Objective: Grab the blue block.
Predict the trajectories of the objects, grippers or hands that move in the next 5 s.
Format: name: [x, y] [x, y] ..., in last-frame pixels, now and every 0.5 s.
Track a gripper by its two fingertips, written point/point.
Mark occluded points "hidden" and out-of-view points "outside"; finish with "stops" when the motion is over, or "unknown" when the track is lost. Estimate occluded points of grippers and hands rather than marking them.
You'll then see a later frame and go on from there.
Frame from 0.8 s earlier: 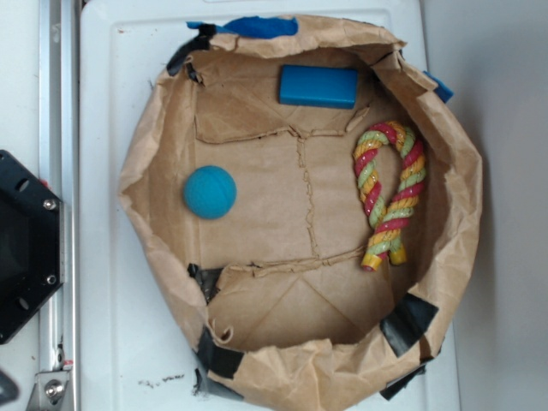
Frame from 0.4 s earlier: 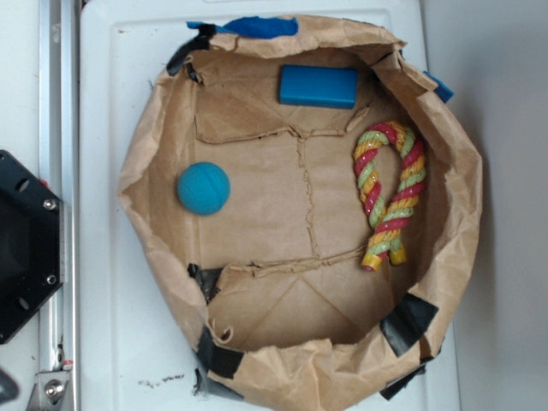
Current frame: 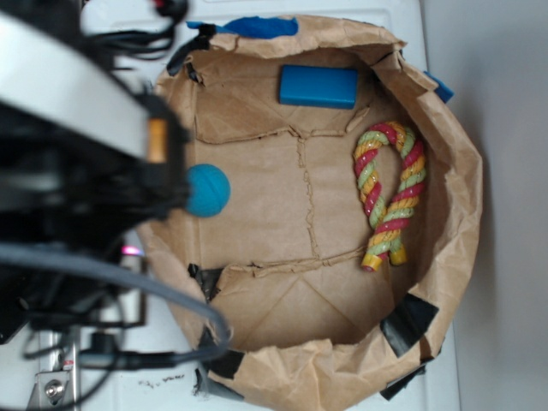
robot's right gripper: [41, 167]/[36, 308] [251, 151]/[217, 268] [255, 150]/[220, 267] [312, 104]/[283, 190] [315, 128]/[281, 207] [332, 139]/[296, 212] [324, 108]/[292, 180] [332, 88]/[301, 160] [344, 76]/[316, 149] [344, 76]/[316, 149] [354, 94]/[326, 169]

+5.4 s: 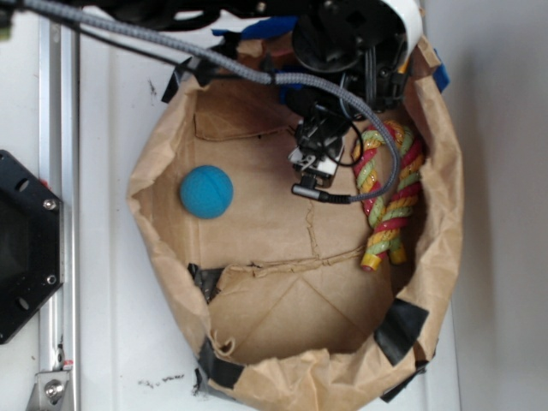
blue ball: [206, 192] [206, 191] [206, 191] [206, 191] [206, 192] [206, 191] [217, 190] [239, 185] [261, 181] [262, 172] [264, 164]
robot's right gripper: [359, 94]/[331, 169] [356, 81]/[331, 155] [343, 83]/[324, 156] [333, 85]/[318, 158] [335, 84]/[320, 156] [327, 89]/[313, 160] [330, 72]/[317, 143] [330, 63]/[318, 134] [342, 64]/[332, 133] [343, 73]/[331, 140] [342, 82]/[331, 132]

